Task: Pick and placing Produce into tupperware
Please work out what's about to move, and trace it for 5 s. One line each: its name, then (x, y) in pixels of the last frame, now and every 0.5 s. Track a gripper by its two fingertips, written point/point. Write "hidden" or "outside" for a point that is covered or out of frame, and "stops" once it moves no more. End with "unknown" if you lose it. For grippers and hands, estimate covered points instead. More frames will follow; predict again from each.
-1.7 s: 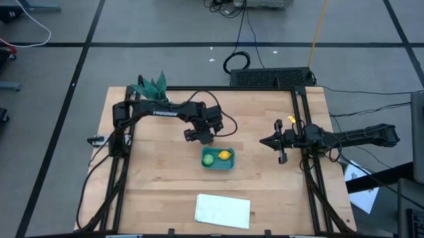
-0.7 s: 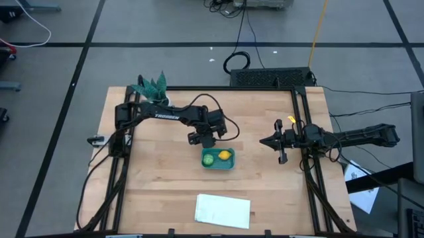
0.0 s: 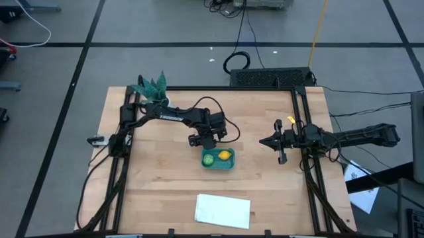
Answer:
robot's left gripper: (220, 141)/(205, 145) (219, 141)/(205, 146) (216, 142)/(208, 144) (214, 140)/(209, 142) (214, 138)/(209, 140) (216, 136)/(211, 138) (219, 131)/(214, 133) (223, 129)/(217, 133) (222, 131)/(217, 136) (228, 129)/(224, 135) (233, 130)/(231, 135)

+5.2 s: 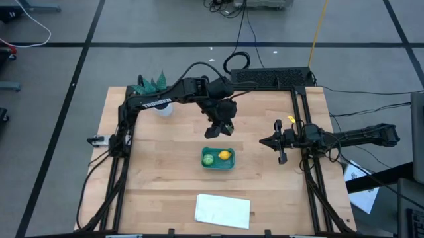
robot's left gripper: (232, 129)/(230, 135) (231, 139)/(228, 145) (227, 148)/(225, 154) (223, 154)/(221, 159) (221, 160)/(218, 165) (221, 163)/(218, 167) (223, 156)/(221, 161) (220, 154)/(218, 159) stops

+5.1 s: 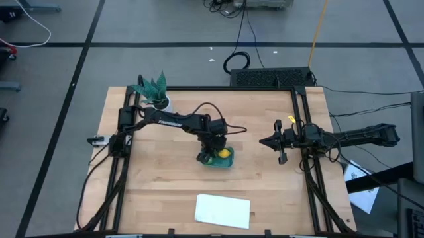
robot's left gripper: (217, 152)/(215, 157) (217, 153)/(215, 158) (217, 153)/(215, 158) (217, 153)/(216, 158) (216, 150)/(215, 155) (216, 151)/(215, 156) (216, 152)/(214, 158) (216, 151)/(213, 159) (216, 150)/(213, 158) (214, 146)/(211, 154) (214, 141)/(212, 147)

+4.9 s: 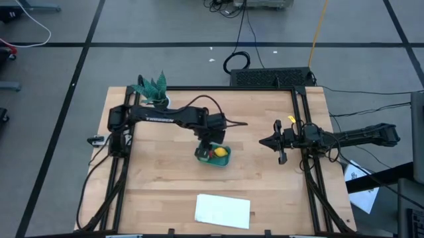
robot's left gripper: (215, 141)/(212, 149) (207, 149)/(207, 149) (203, 142)/(203, 143) (206, 133)/(206, 133) (202, 128)/(202, 128) (196, 133)/(196, 133) (193, 138)/(193, 138) (193, 142)/(193, 142) (193, 146)/(193, 146) stops
robot's right gripper: (259, 141)/(259, 141) (259, 141)/(259, 141) (259, 141)/(259, 141) (260, 143)/(260, 143) (260, 143)/(260, 143) (256, 143)/(256, 143) (251, 143)/(251, 143) (242, 150)/(242, 150) (240, 156)/(240, 156) (235, 158)/(235, 158) (235, 158)/(235, 158)

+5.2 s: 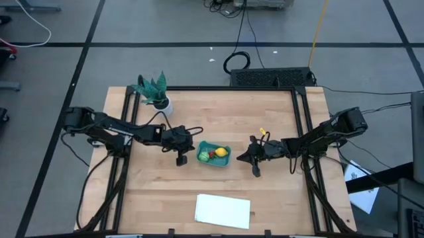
robot's left gripper: (196, 149)/(196, 149) (199, 151)/(199, 152) (200, 157)/(200, 157) (201, 157)/(201, 157) (200, 158)/(200, 158) (201, 159)/(201, 159) (201, 159)/(201, 160) (199, 156)/(199, 157) (196, 146)/(196, 146) (184, 135)/(184, 135) (172, 125)/(172, 125)
robot's right gripper: (235, 158)/(235, 158) (235, 157)/(235, 157) (236, 157)/(236, 157) (236, 157)/(236, 157) (235, 155)/(235, 155) (235, 155)/(235, 155) (235, 154)/(235, 154) (236, 152)/(236, 152) (237, 149)/(237, 149) (243, 145)/(243, 145) (248, 142)/(248, 142)

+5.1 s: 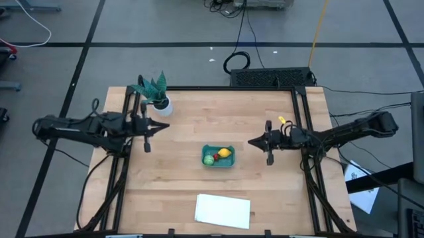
robot's left gripper: (170, 125)/(170, 125) (165, 129)/(165, 129) (166, 130)/(166, 130) (156, 125)/(156, 125) (157, 127)/(157, 127) (160, 125)/(160, 125) (163, 126)/(163, 126) (164, 128)/(164, 128) stops
robot's right gripper: (248, 141)/(248, 141) (250, 137)/(250, 137) (253, 137)/(253, 137) (256, 135)/(256, 135) (258, 130)/(258, 130) (264, 130)/(264, 130) (265, 133)/(265, 133) (264, 134)/(264, 134) (264, 134)/(264, 134) (268, 134)/(268, 134) (270, 136)/(270, 136)

